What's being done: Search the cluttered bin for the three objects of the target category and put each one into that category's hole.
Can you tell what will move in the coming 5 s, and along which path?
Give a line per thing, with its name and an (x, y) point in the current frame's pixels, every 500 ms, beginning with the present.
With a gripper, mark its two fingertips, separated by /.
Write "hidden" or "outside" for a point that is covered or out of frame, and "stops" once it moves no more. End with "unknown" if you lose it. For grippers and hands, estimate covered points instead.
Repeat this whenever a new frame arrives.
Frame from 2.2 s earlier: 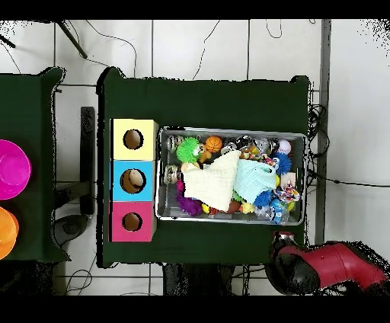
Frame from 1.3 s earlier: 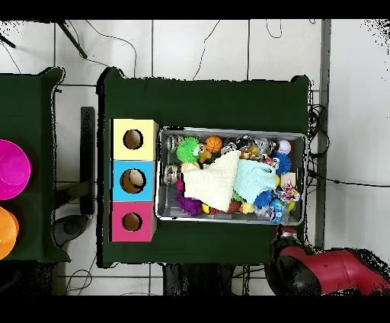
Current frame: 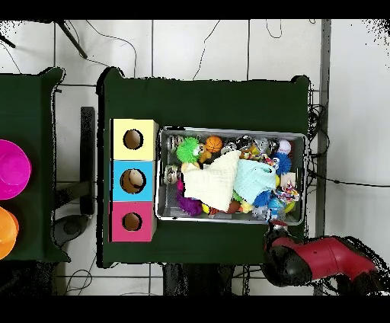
gripper: (271, 233)/(273, 221) (272, 233)/(273, 222) (286, 235)/(289, 224) (290, 234)/(293, 223) (274, 229)/(275, 218) (270, 231)/(271, 220) (273, 232)/(275, 221) (273, 231)/(274, 220) (272, 226)/(273, 215) (269, 218)/(268, 207) (268, 219)/(267, 208)

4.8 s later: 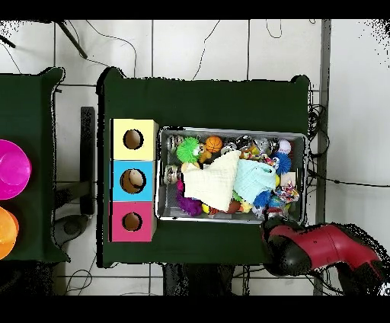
clear plastic packet: (268, 212) (268, 212) (268, 212) (269, 212) (276, 212) (281, 211) (283, 211) (282, 211) (282, 211) (285, 211) (288, 212)
light blue ball: (276, 201) (275, 201) (275, 201) (276, 201) (281, 202) (285, 204) (287, 204) stops
gripper: (269, 218)/(268, 207) (265, 220)/(263, 209) (265, 219)/(263, 208) (267, 220)/(265, 209) (273, 221)/(273, 210) (279, 223)/(279, 212) (280, 223)/(280, 212) (279, 222)/(279, 211) (279, 222)/(279, 211) (282, 223)/(281, 212) (284, 218)/(284, 218)

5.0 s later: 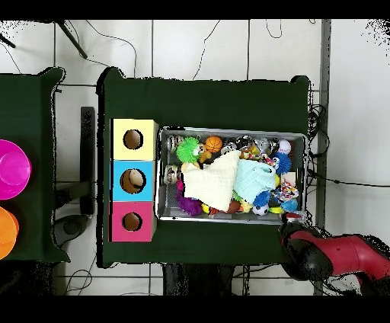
clear plastic packet: (288, 212) (288, 212) (290, 212) (291, 212) (294, 213) (300, 214) (306, 215) (310, 211) (311, 210) (325, 226) (330, 243)
gripper: (284, 218)/(284, 218) (285, 218)/(285, 218) (288, 219)/(288, 217) (290, 224)/(290, 213) (292, 224)/(292, 213) (302, 226)/(303, 215) (308, 222)/(310, 211) (311, 213)/(311, 208) (311, 210)/(312, 206) (326, 228)/(328, 224) (330, 246)/(332, 241)

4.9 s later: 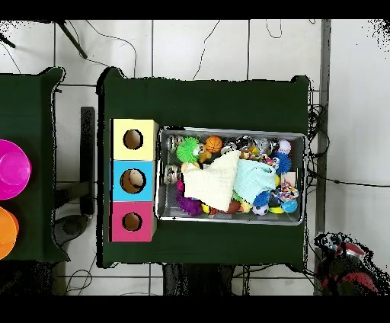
clear plastic packet: (336, 243) (307, 242) (270, 239) (242, 243) (213, 244) (184, 231) (160, 213) (151, 208) (151, 209) (145, 206) (134, 199)
gripper: (330, 246)/(332, 241) (298, 244)/(299, 239) (267, 244)/(266, 238) (239, 246)/(239, 241) (208, 249)/(208, 243) (183, 230)/(183, 224) (159, 210)/(160, 205) (155, 210)/(157, 205) (151, 210)/(153, 206) (143, 207)/(146, 203) (128, 199)/(130, 194)

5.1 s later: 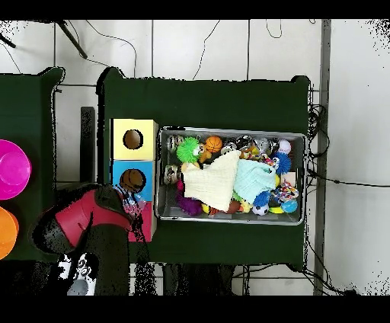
clear plastic packet: (131, 198) (138, 187) (156, 182) (140, 178) (129, 176) (128, 177) (132, 176) stops
gripper: (128, 199)/(131, 195) (135, 190)/(138, 186) (155, 182)/(158, 179) (147, 177)/(149, 174) (124, 173)/(126, 171) (122, 172)/(124, 169) (125, 165)/(128, 162) (130, 168)/(132, 165) (135, 173)/(137, 171) stops

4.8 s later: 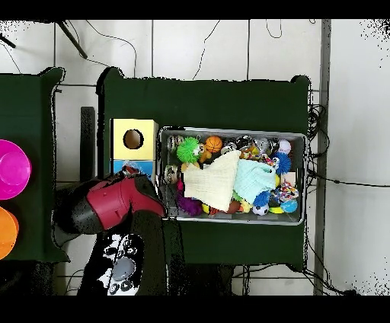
clear plastic packet: (133, 173) (133, 173) (133, 173) (133, 173) (133, 176) (133, 179) (133, 181) (133, 181) hidden hidden hidden
gripper: (135, 173)/(137, 170) (135, 173)/(137, 170) (135, 173)/(137, 171) (135, 173)/(138, 171) (136, 175)/(138, 173) (137, 187)/(140, 185) (134, 179)/(136, 177) (135, 174)/(136, 173) (139, 172)/(140, 171) stops

